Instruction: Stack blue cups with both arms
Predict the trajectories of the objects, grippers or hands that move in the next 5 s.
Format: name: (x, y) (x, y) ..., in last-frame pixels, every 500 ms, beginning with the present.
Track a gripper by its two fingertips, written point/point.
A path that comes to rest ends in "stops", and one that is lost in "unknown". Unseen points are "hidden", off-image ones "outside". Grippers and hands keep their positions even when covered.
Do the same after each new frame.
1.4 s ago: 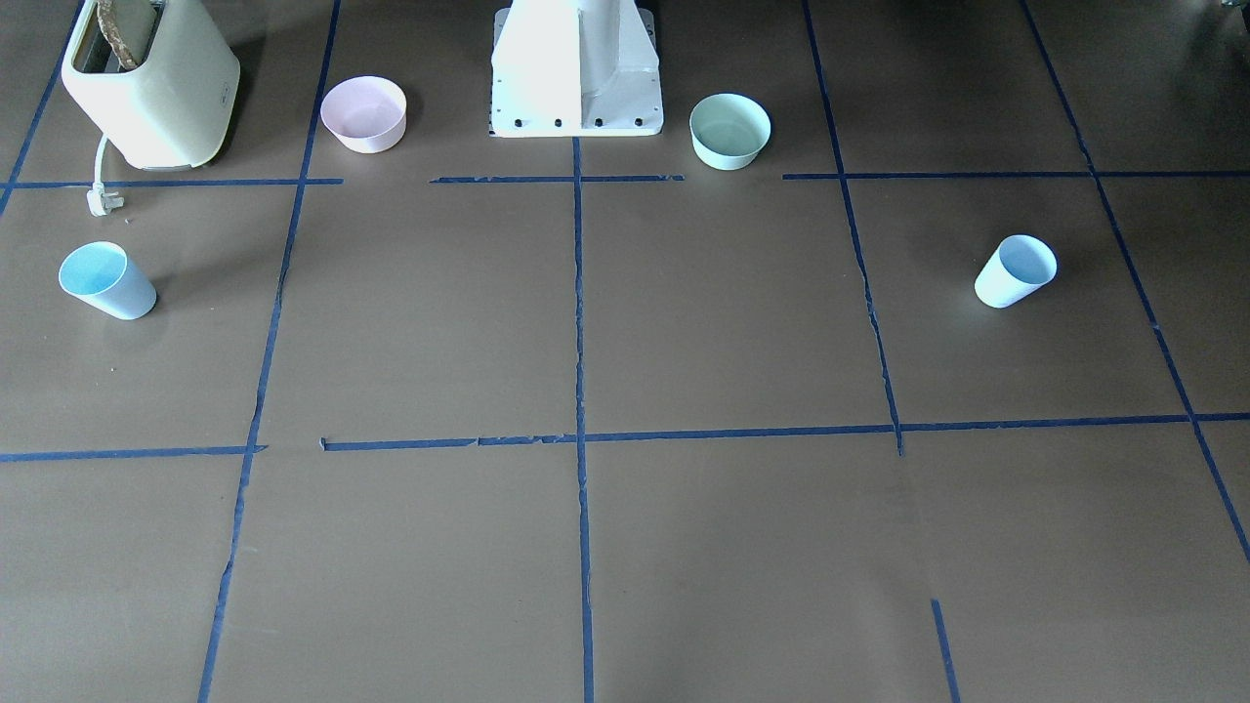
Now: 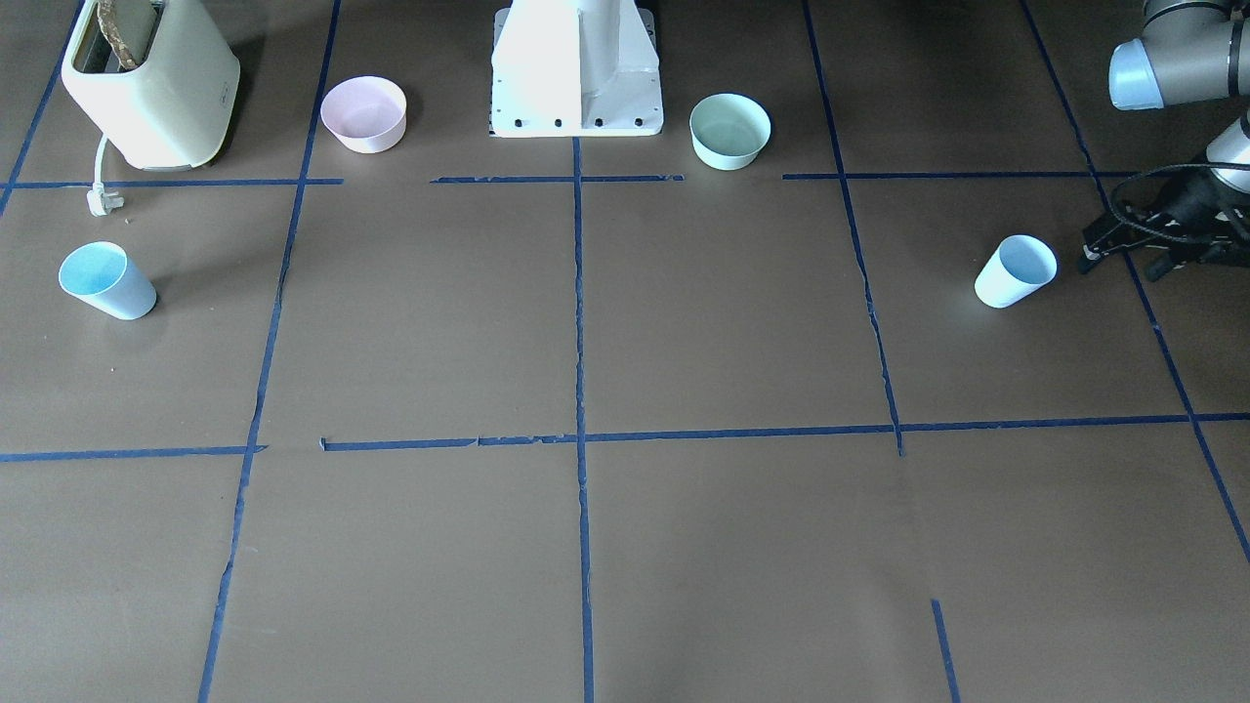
light blue cup: (1016, 271) (1016, 271) (1015, 270) (1005, 272) (964, 282) (854, 294) (730, 308) (606, 321) (578, 324) stops
right gripper: (1084, 271)/(1150, 277) (1028, 266)/(1089, 272) (1028, 269)/(1062, 272) (1025, 274)/(1036, 276) (987, 285)/(998, 285) (874, 295)/(886, 296) (747, 303)/(759, 307) (620, 312)/(632, 318) (772, 286)/(800, 292) (1003, 249)/(1052, 255) (1170, 223)/(1234, 228)

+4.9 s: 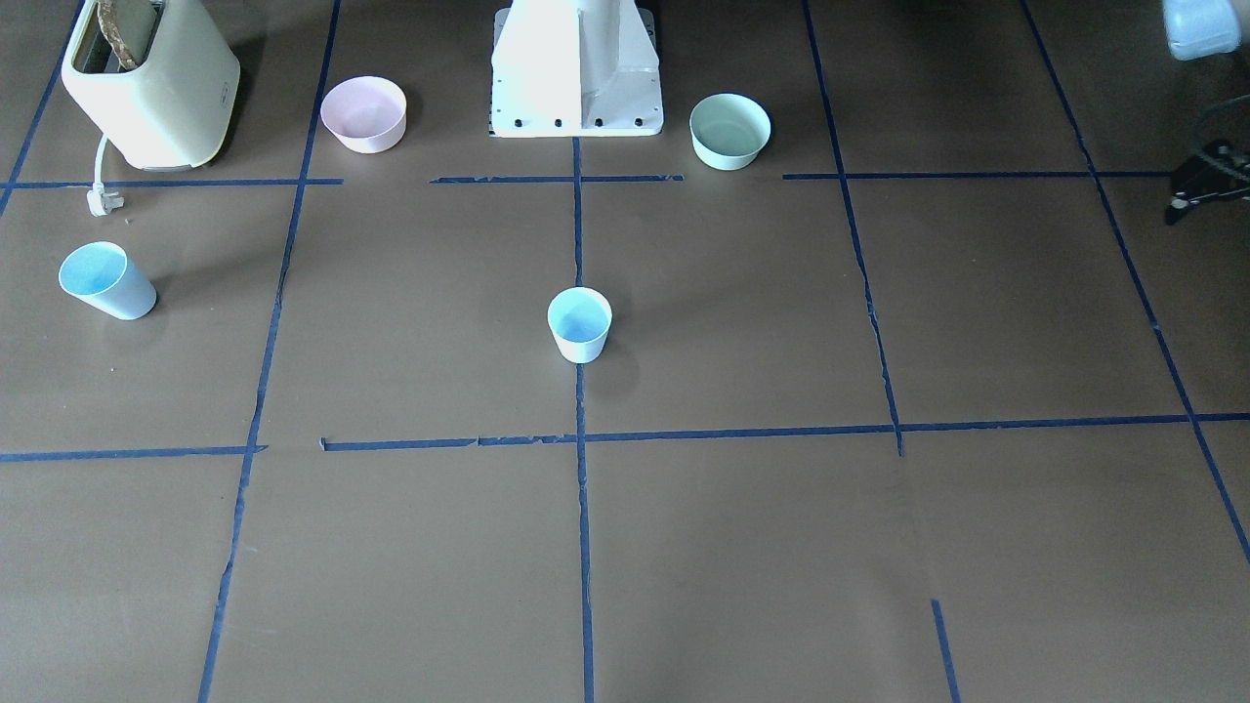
light blue cup: (107, 281) (107, 281) (107, 281) (107, 281) (107, 281) (122, 284) (161, 287) (304, 284) (447, 282) (575, 280) (580, 283)
left gripper: outside outside outside outside (100, 287)/(57, 297) (108, 293)/(82, 298) (141, 298)/(131, 298) (282, 291)/(272, 292) (423, 285)/(414, 286) (549, 279)/(540, 282) (555, 281)/(545, 285)

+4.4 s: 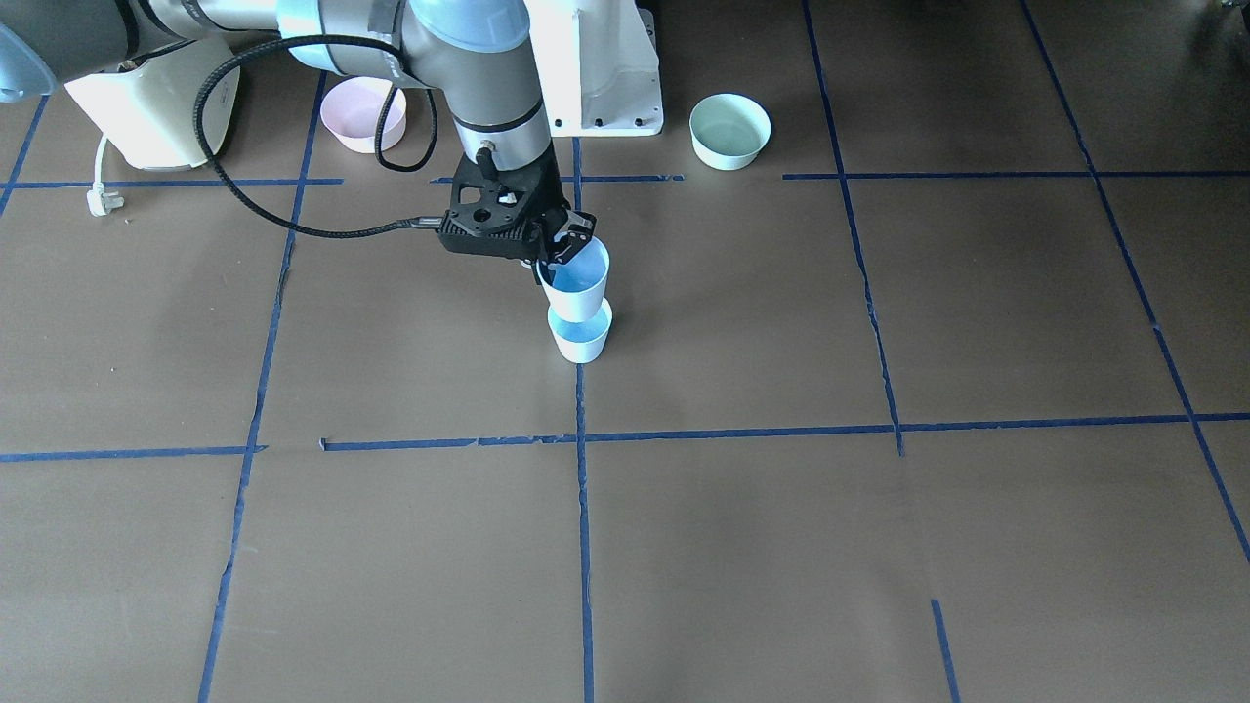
light blue cup: (574, 279) (580, 283) (577, 287) (573, 295) (569, 315) stops
left gripper: (549, 279)/(539, 281) (554, 281)/(544, 285) (553, 284)/(543, 288) (553, 288)/(538, 291) (561, 294)/(527, 291) (566, 297)/(503, 292) (482, 314)/(398, 314) (297, 348)/(207, 359) outside outside outside

